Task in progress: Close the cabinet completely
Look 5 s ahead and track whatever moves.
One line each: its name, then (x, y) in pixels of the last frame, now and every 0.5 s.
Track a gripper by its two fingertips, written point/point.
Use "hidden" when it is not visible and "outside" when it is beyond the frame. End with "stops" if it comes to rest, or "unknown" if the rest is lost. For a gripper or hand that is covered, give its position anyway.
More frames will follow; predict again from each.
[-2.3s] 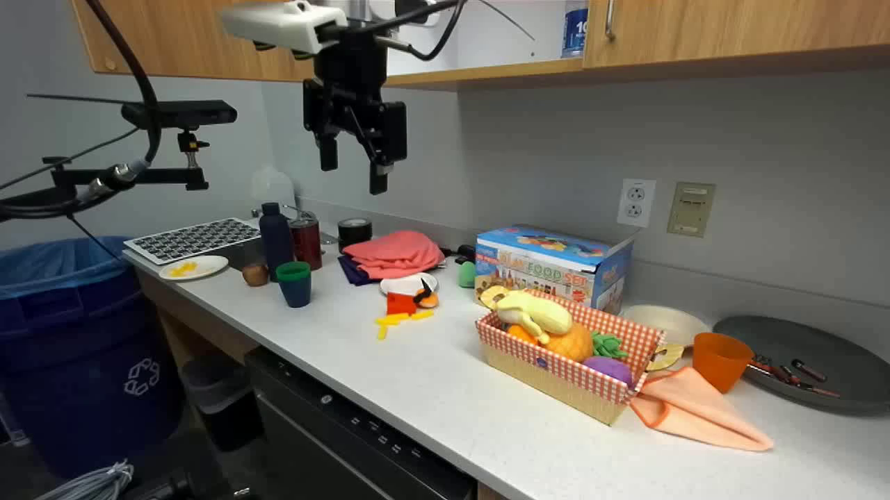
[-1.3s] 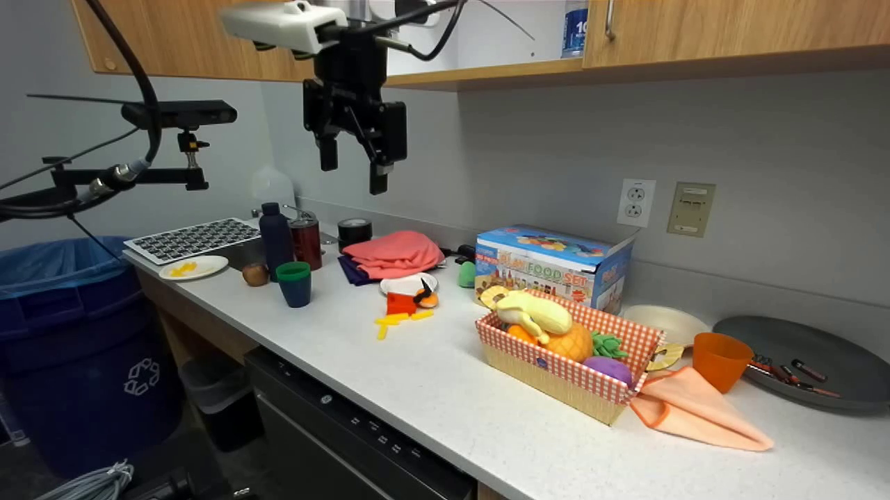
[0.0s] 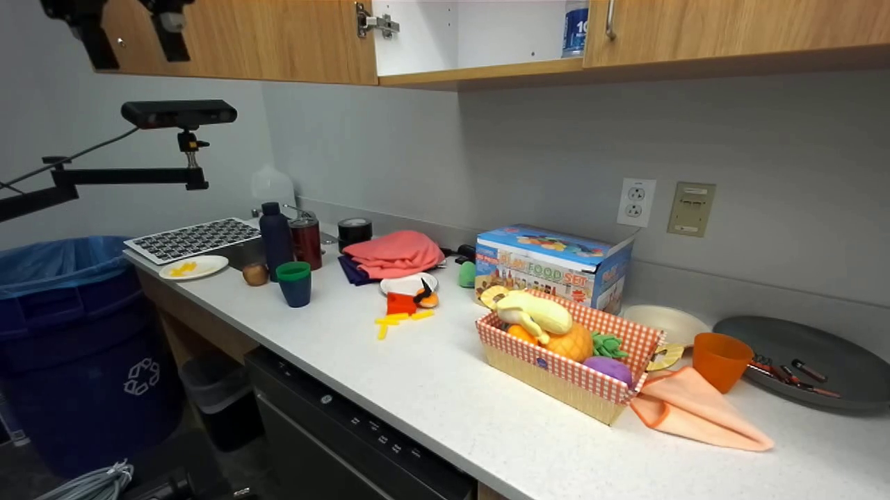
black robot gripper: (107, 69)/(178, 61) outside outside outside outside outside (61, 3)/(140, 1) (61, 3)/(140, 3) outside (67, 3)/(143, 0) outside

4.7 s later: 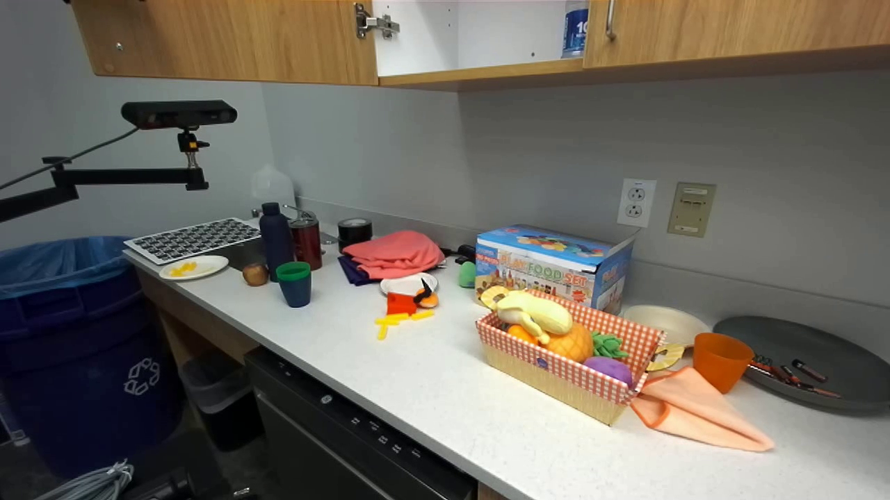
wooden cabinet door: (231, 39) (234, 38) (243, 37) (261, 36) (272, 35) (263, 35) stops

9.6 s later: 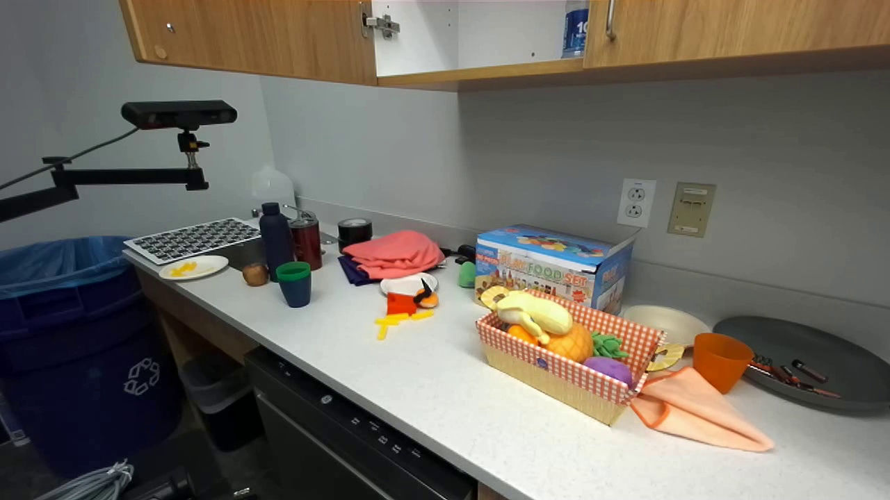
wooden cabinet door: (256, 36) (256, 36) (258, 36) (274, 35) (291, 34) (320, 33) (363, 33) (373, 32) (377, 32) (411, 34) (445, 36)

